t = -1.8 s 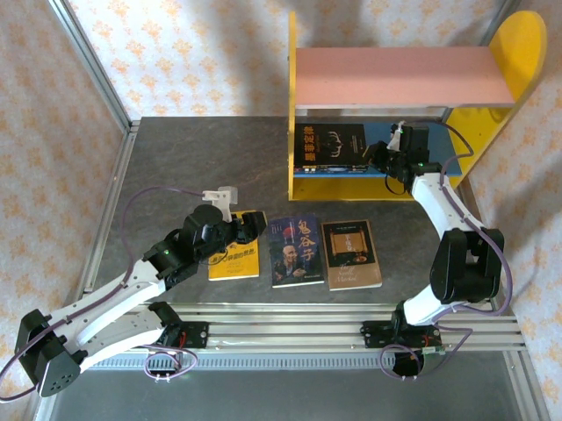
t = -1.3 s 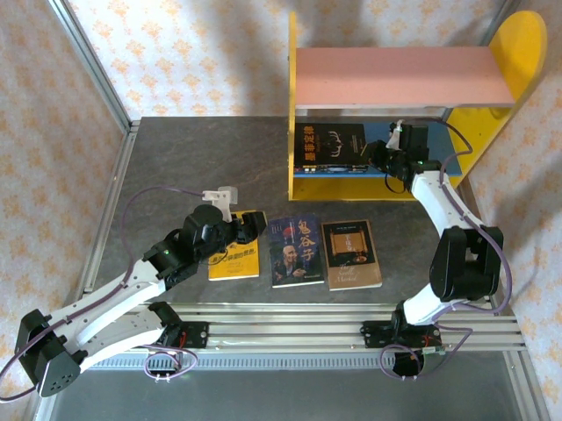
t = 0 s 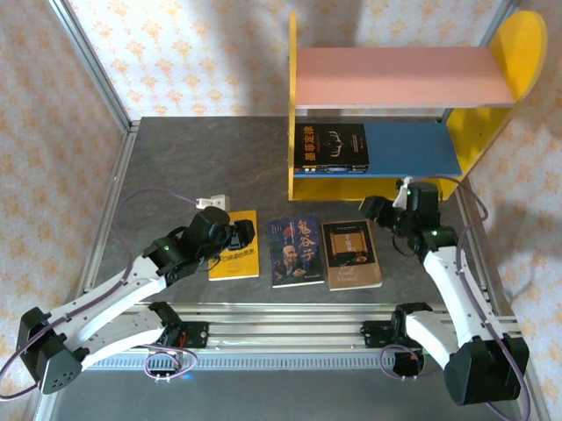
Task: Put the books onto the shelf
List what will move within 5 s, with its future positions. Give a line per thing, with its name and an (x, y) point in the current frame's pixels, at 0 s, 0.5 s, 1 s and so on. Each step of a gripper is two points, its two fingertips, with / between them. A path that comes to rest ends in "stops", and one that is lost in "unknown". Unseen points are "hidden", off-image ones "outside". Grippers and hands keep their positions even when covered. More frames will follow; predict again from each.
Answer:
dark blue portrait book: (295, 251) (295, 251) (295, 251) (293, 251) (291, 251) (289, 251) (287, 250) (284, 250) (283, 249) stops
yellow book: (234, 245) (234, 245) (234, 245) (230, 244) (226, 243) stops
robot's left gripper: (230, 228)/(249, 225) (229, 248)/(249, 244) (237, 253)/(255, 249) (241, 255)/(259, 251) (233, 255)/(251, 249) (219, 252)/(236, 244) (235, 256)/(252, 251) (249, 258)/(267, 254) (256, 256)/(273, 252) (258, 254)/(274, 250) (261, 246)/(276, 241)
robot's right gripper: (364, 204)/(379, 211) (332, 237)/(347, 241) (311, 245)/(327, 246) (303, 245)/(319, 245) (298, 245)/(313, 246) (297, 246)/(313, 246) (296, 247)/(311, 247) (300, 245)/(306, 245) (301, 245)/(304, 245) (297, 245)/(300, 246) (291, 244)/(301, 245)

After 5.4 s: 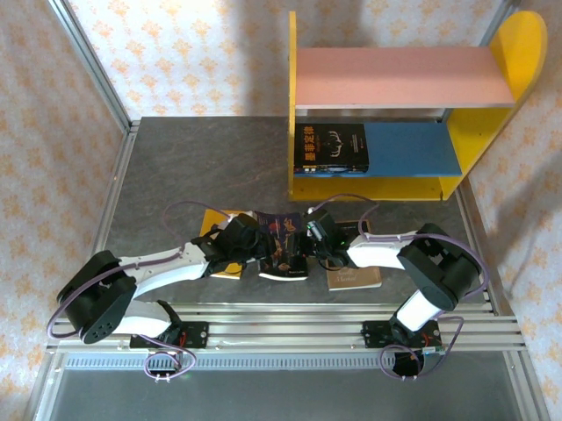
dark blue portrait book: (280, 246) (282, 245) (276, 238) (247, 222) (215, 205) (206, 195) (208, 191) (209, 194) (218, 202) (235, 209) (284, 217)
robot's left gripper: (261, 248)/(274, 245) (264, 247)/(270, 246) (266, 243)/(269, 243) (236, 225)/(238, 224) (205, 215)/(207, 214) (200, 205)/(202, 204) (203, 202)/(205, 201) (205, 204)/(207, 202) (202, 207)/(207, 202) (191, 208)/(205, 194) (221, 218)/(237, 210)
robot's right gripper: (290, 244)/(300, 245) (289, 245)/(300, 246) (290, 246)/(305, 247) (285, 230)/(301, 237) (253, 221)/(264, 234) (238, 217)/(245, 233) (235, 211)/(238, 229) (234, 211)/(234, 223) (237, 212)/(237, 215) (260, 218)/(261, 220) (316, 220)/(317, 221)

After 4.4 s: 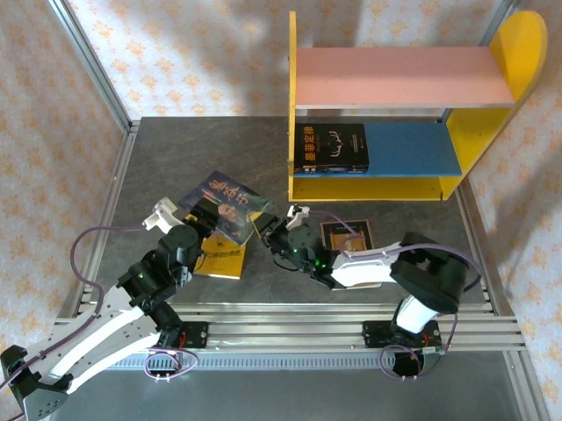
dark blue portrait book: (225, 208) (274, 216) (300, 223) (294, 222) (291, 213) (290, 214) (289, 215) (279, 210) (270, 203) (271, 198) (273, 194)
robot's left gripper: (195, 212)/(207, 199) (213, 215)/(231, 205) (245, 221)/(258, 214) (248, 227)/(261, 220) (257, 225)/(267, 215) (262, 217)/(267, 209) (260, 210)/(261, 208) (248, 207)/(249, 205) (244, 202)/(245, 200) (244, 199)/(245, 197) (245, 195)/(245, 193)
robot's right gripper: (254, 216)/(254, 218) (304, 222)/(305, 223) (327, 228)/(328, 229) (320, 219)/(321, 220) (318, 211)/(319, 212) (317, 213)/(318, 215) (316, 219)/(320, 223) (309, 217)/(316, 225) (308, 222)/(317, 232) (301, 215)/(311, 227) (299, 205)/(300, 206)

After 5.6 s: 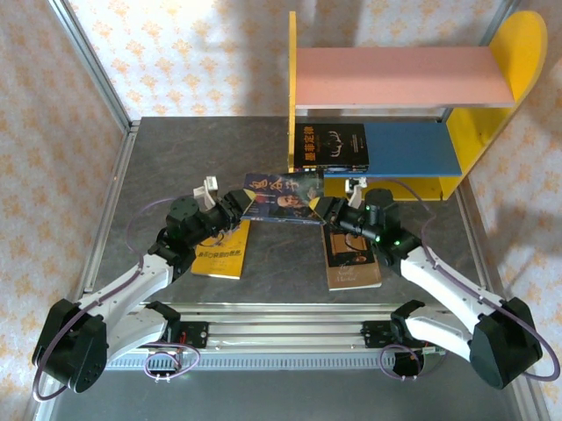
dark blue portrait book: (282, 198) (293, 191) (313, 155) (339, 105) (352, 79) (356, 67) (350, 67) (345, 72) (345, 78) stops
robot's left gripper: (252, 200)/(254, 194) (255, 201)/(258, 195) (245, 206)/(251, 202) (241, 210)/(248, 206) (239, 213)/(246, 208) (238, 211)/(245, 206) (237, 209)/(245, 205) (236, 209)/(244, 205) stops
robot's right gripper: (312, 204)/(313, 205) (321, 198)/(322, 199) (350, 159)/(352, 160) (376, 115)/(378, 116) (386, 88)/(387, 89) (394, 76)/(396, 77) (386, 70)/(388, 71) (376, 73)/(378, 75) (371, 67)/(386, 77) (375, 72)/(396, 79) (377, 97)/(400, 103)

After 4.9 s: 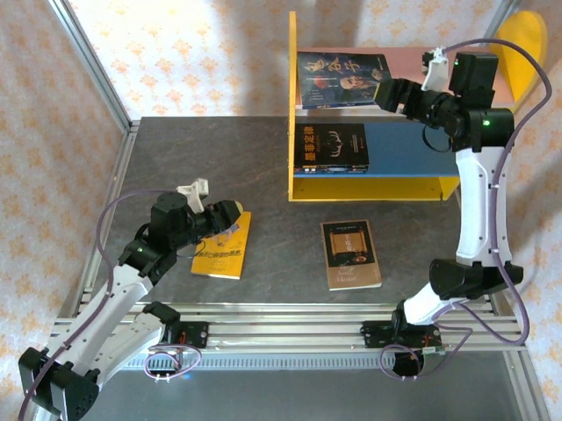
robot's left gripper: (233, 211)/(241, 207) (231, 212)/(239, 208) (231, 212)/(239, 208) (231, 212)/(239, 208) (231, 212)/(239, 208) (231, 212)/(239, 208) (231, 213)/(238, 209) (230, 214)/(238, 210) (230, 215)/(238, 211) (228, 218)/(237, 214) (241, 247)/(252, 244)
robot's right gripper: (378, 93)/(400, 100) (376, 97)/(399, 104) (367, 98)/(390, 104) (367, 99)/(390, 104) (365, 107)/(387, 112) (334, 116)/(357, 117) (314, 116)/(337, 114) (314, 111)/(337, 109) (314, 112)/(337, 110) (341, 169)/(366, 167) (350, 234)/(372, 238)

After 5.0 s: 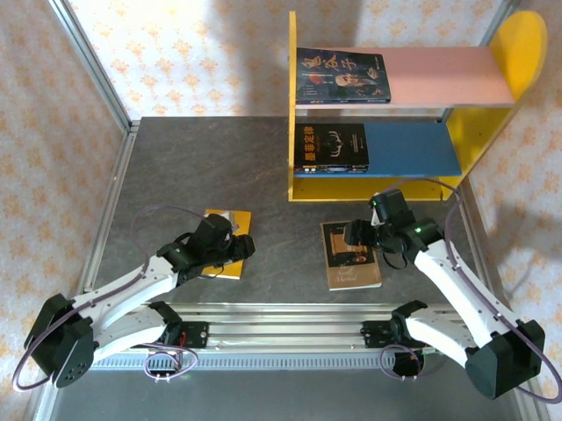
brown and black book: (351, 255) (342, 253) (334, 251) (323, 249) (311, 247) (307, 247) (304, 246) (296, 246) (285, 244) (282, 241) (280, 241)
robot's left gripper: (241, 248)/(252, 244) (235, 246)/(247, 243) (237, 251)/(250, 249) (238, 251)/(251, 249) (244, 249)/(257, 247) (253, 248)/(266, 247) (260, 248)/(273, 247) (263, 249)/(276, 248) (264, 249)/(277, 248) (267, 241)/(279, 239) (265, 243)/(271, 242)
robot's right gripper: (350, 235)/(372, 239) (343, 243)/(366, 246) (319, 257)/(341, 256) (283, 243)/(305, 241) (325, 240)/(348, 243) (322, 249)/(345, 252) (315, 249)/(335, 250) (305, 246)/(313, 246) (305, 246)/(309, 246) (293, 245)/(296, 245) (291, 245)/(303, 245)

